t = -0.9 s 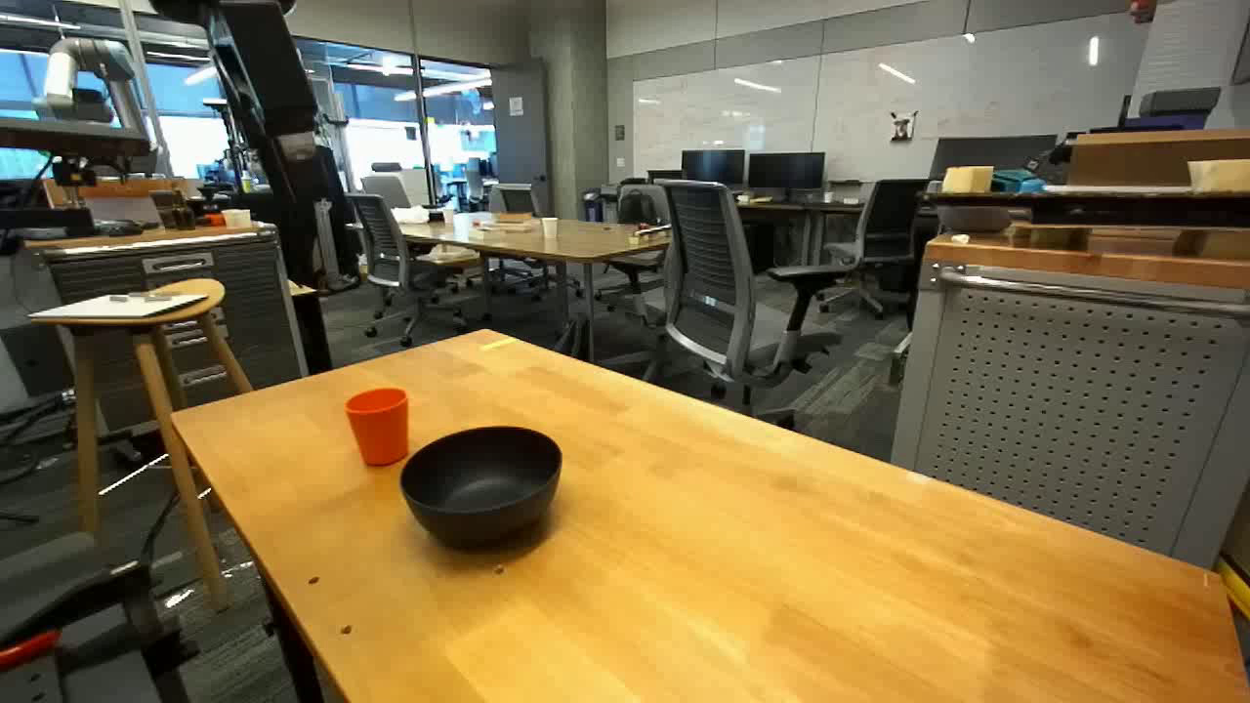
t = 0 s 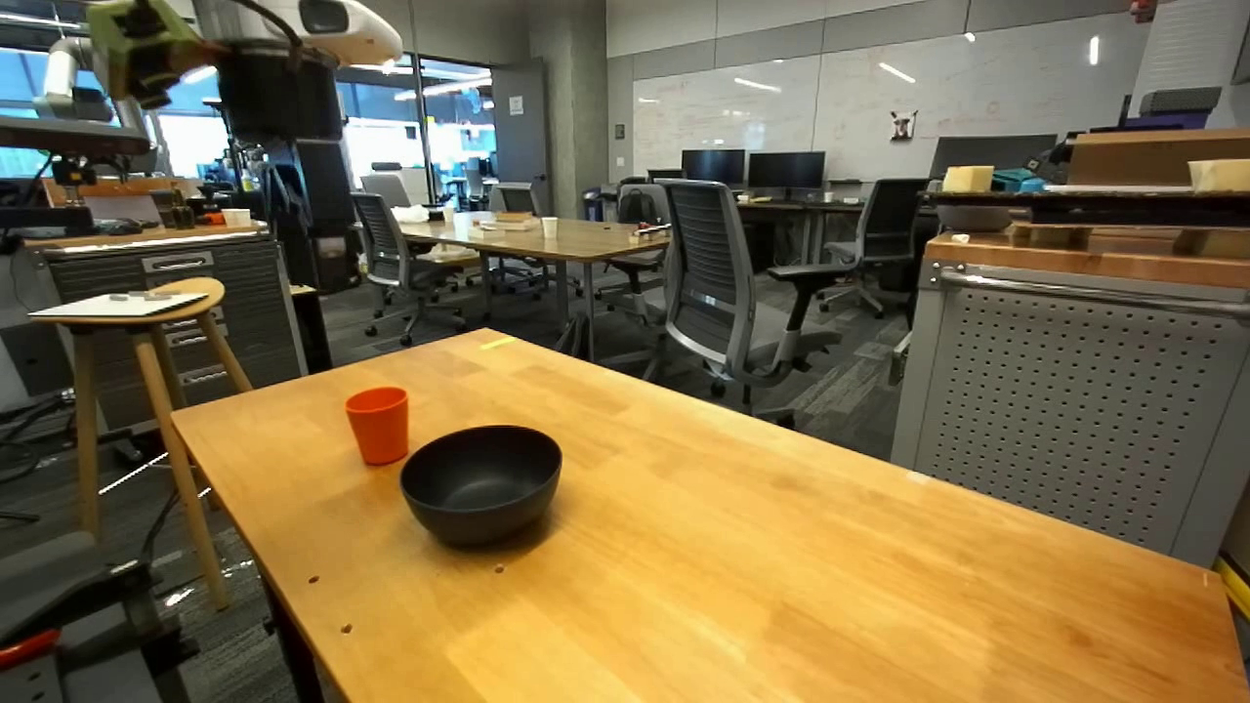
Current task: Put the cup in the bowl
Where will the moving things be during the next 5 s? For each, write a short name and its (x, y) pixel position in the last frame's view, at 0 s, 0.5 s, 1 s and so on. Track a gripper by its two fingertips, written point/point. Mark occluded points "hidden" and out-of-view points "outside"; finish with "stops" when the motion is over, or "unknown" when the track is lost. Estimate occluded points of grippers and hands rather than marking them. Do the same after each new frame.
orange cup: (379, 426) (379, 426) (378, 426) (375, 426) (375, 426) (376, 425) (377, 424) (379, 425) (403, 406) (448, 379) (461, 413)
gripper: (336, 284)/(307, 283) (382, 351)/(339, 345) (448, 396)/(403, 392) (454, 405)/(412, 399) (446, 393)/(405, 386) (428, 403)/(389, 394) (412, 433)/(384, 425) (393, 432)/(387, 430) (403, 406)/(401, 405) (463, 330)/(461, 329) (458, 377)/(457, 376)

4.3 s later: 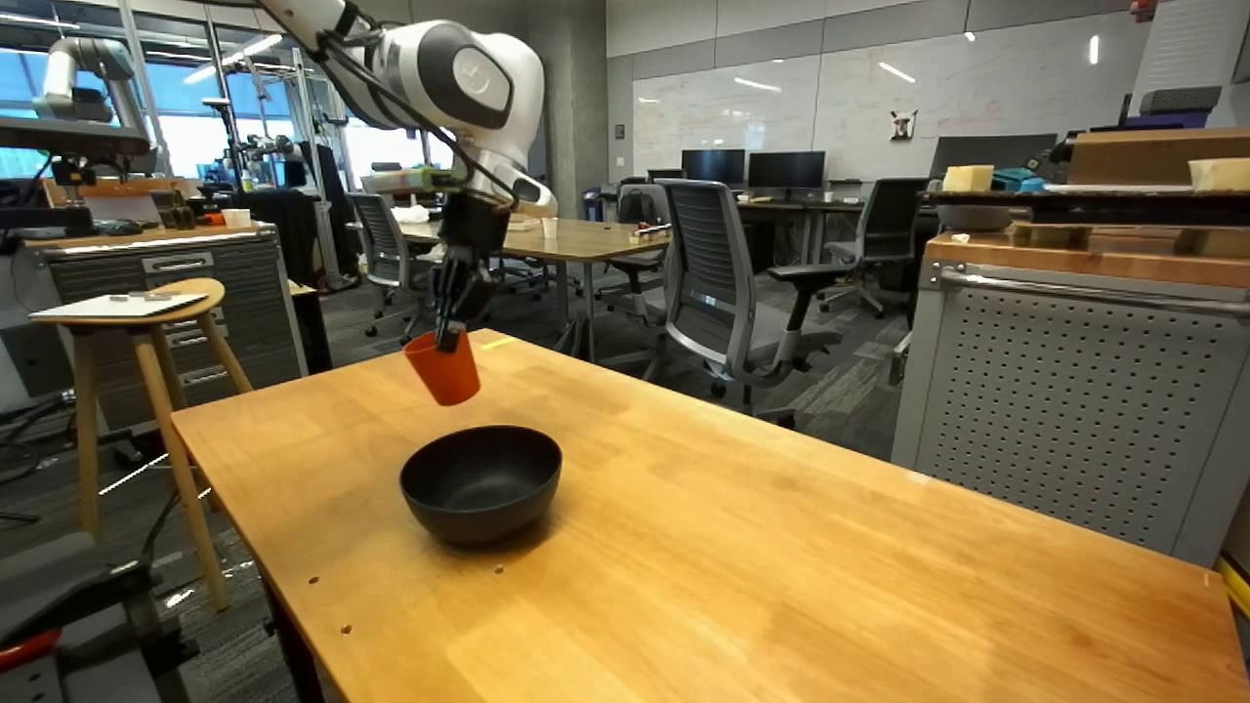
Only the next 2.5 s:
orange cup: (443, 367) (457, 402) (470, 436) (483, 469) stops
gripper: (448, 352)/(446, 352) (463, 349)/(462, 348) (458, 427)/(457, 426) (478, 458)/(477, 456) (488, 437)/(482, 423) (495, 261)/(467, 272)

